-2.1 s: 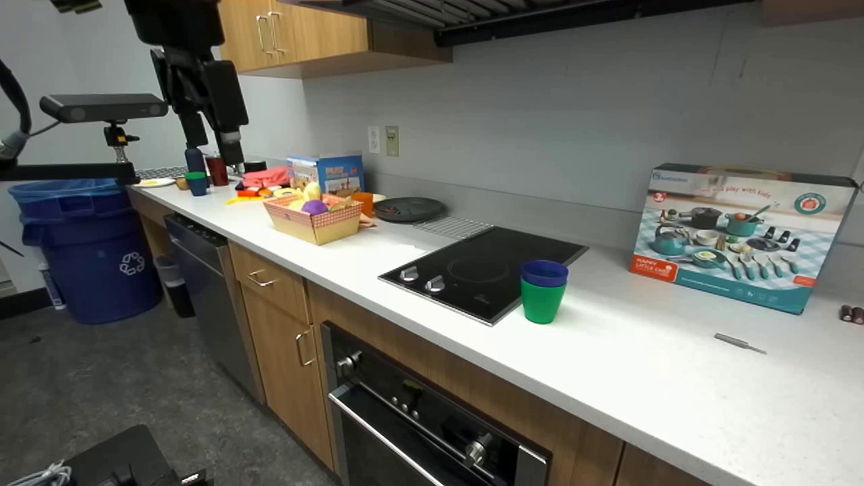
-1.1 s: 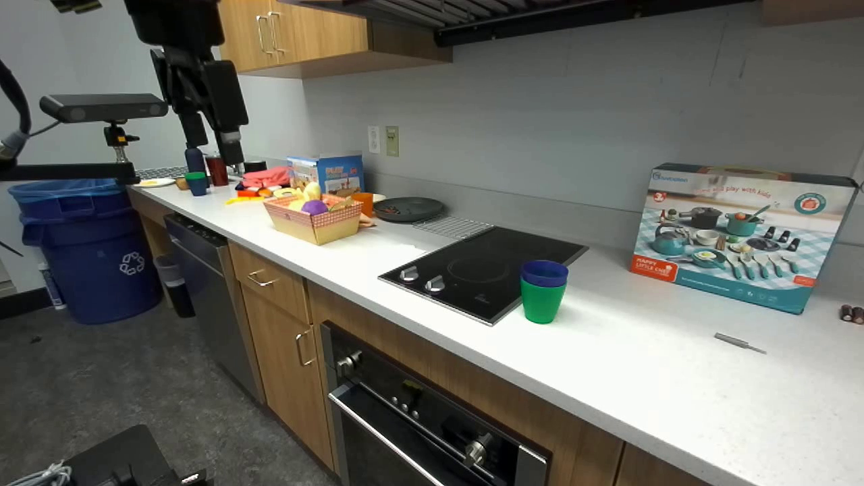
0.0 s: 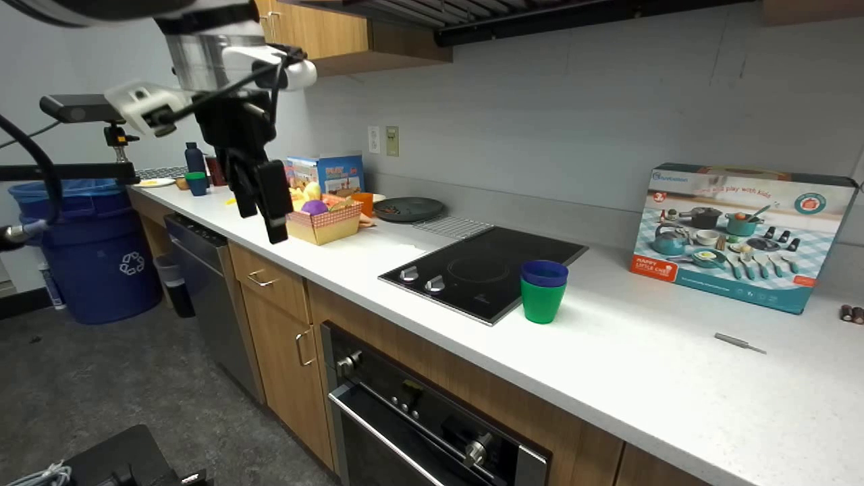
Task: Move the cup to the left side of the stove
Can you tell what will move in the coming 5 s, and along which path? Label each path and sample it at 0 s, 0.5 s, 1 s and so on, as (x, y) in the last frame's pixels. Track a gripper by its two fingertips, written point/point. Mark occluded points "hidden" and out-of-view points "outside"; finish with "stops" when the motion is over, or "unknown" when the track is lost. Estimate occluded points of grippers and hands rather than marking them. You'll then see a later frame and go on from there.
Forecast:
gripper: (279, 241)/(252, 218) (324, 296)/(301, 267) (313, 322)/(293, 291) (385, 309)/(365, 276) (455, 281)/(430, 252) (459, 281)/(434, 253) (471, 276)/(449, 246) (522, 280)/(502, 249) (578, 288)/(549, 260) (581, 285)/(548, 261) (584, 296)/(551, 272)

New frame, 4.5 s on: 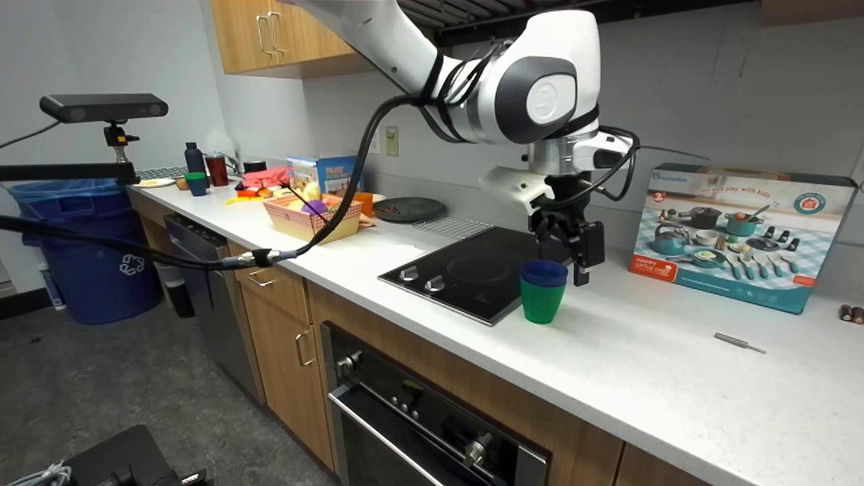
nested green and blue cups: (543, 290) (543, 290) (543, 290) (544, 290) (538, 289) (522, 277) (490, 246) (443, 237) (403, 237) (380, 238) (365, 236)
gripper: (582, 285)/(548, 261) (584, 297)/(550, 273) (580, 312)/(548, 287) (568, 315)/(554, 303) (554, 307)/(551, 304) (539, 290)/(536, 288) (510, 252)/(507, 250) (453, 249)/(451, 247) (410, 246)/(407, 245) (393, 246)/(390, 244) (380, 240)/(377, 240)

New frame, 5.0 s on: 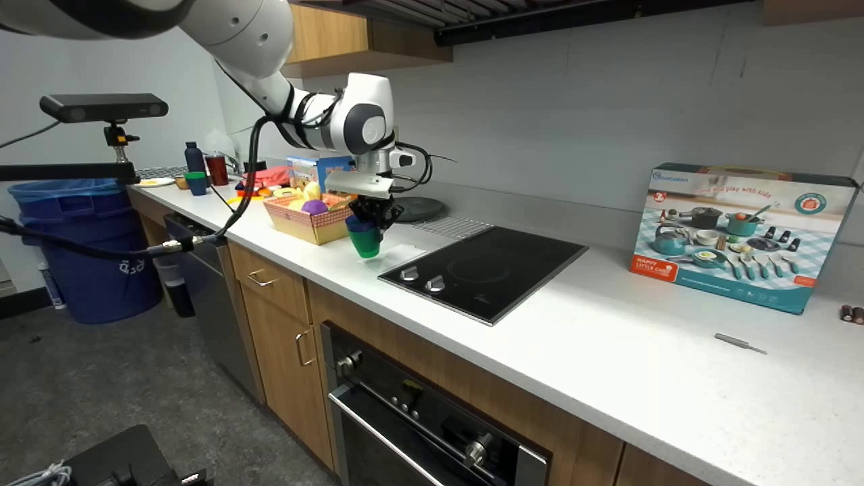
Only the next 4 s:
nested green and blue cups: (365, 236) (356, 245) stops
gripper: (380, 240)/(377, 240) (371, 247)/(368, 247) (378, 253)/(366, 251) (400, 236)/(369, 233) (405, 207)/(372, 202) (407, 210)/(373, 203) (414, 230)/(375, 221) (441, 238)/(391, 224) (499, 248)/(432, 228)

